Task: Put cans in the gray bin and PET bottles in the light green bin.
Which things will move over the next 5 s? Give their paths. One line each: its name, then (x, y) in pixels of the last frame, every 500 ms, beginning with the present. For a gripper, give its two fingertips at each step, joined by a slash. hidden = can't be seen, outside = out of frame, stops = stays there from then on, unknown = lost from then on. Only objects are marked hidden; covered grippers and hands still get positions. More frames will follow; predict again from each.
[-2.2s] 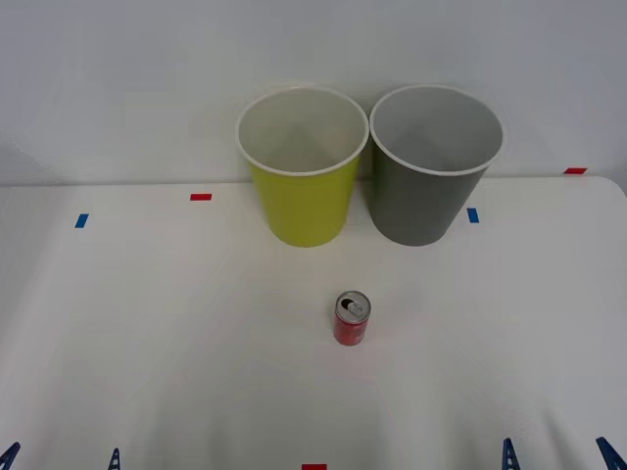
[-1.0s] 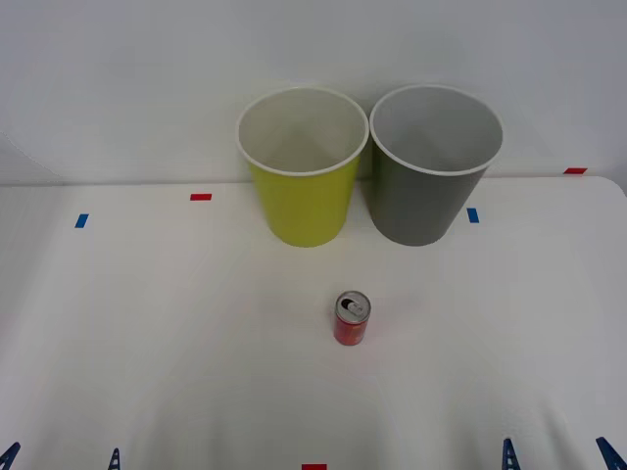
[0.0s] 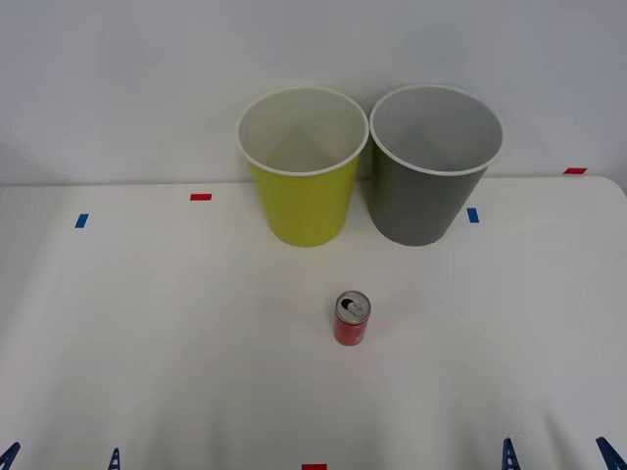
red soda can: (352, 318) (352, 318) (352, 318) (352, 318) (352, 318) (352, 318) (352, 318) (354, 318) (356, 317) (359, 313) (373, 285)
robot's right gripper: (512, 443)/(597, 441) (512, 443)/(597, 441) (496, 443)/(579, 440) (461, 453)/(538, 436) (408, 424)/(475, 396) (368, 377)/(430, 352) (335, 345)/(395, 323) (321, 319)/(380, 297) (331, 302)/(364, 291) (349, 292)/(351, 292) (361, 258)/(363, 258)

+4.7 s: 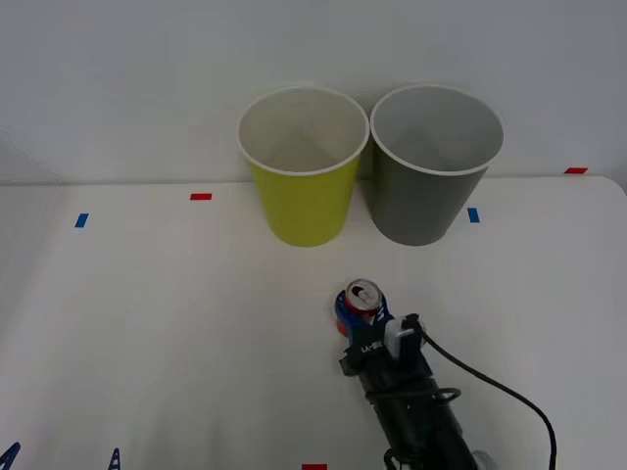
red soda can: (360, 308) (382, 273) (439, 245) (463, 182) (486, 119) (484, 83) (475, 75) (467, 74) hidden hidden hidden
robot's right gripper: (350, 284)/(352, 283) (372, 248)/(375, 248) (430, 215)/(433, 214) (470, 158)/(473, 157) (478, 84)/(482, 83) (470, 52)/(474, 51) (466, 48)/(469, 48) (449, 50)/(471, 48) (421, 68)/(491, 59) (452, 158)/(524, 147) (466, 221)/(540, 213)

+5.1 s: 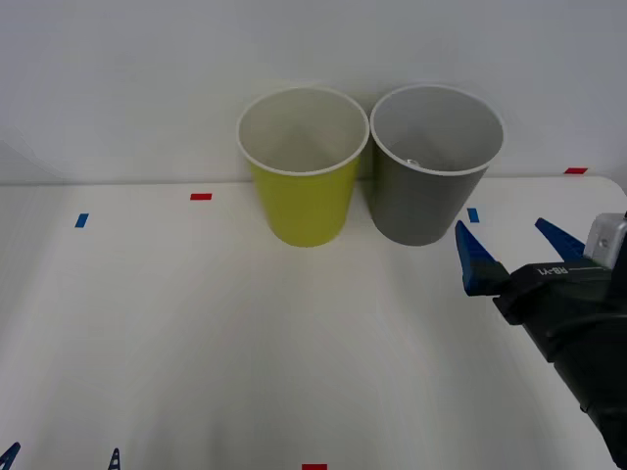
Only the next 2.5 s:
robot's right gripper: (464, 224)/(538, 221) (469, 250)/(545, 243) (480, 345)/(556, 335) (497, 416)/(580, 403) (516, 443)/(602, 435) (516, 443)/(602, 435)

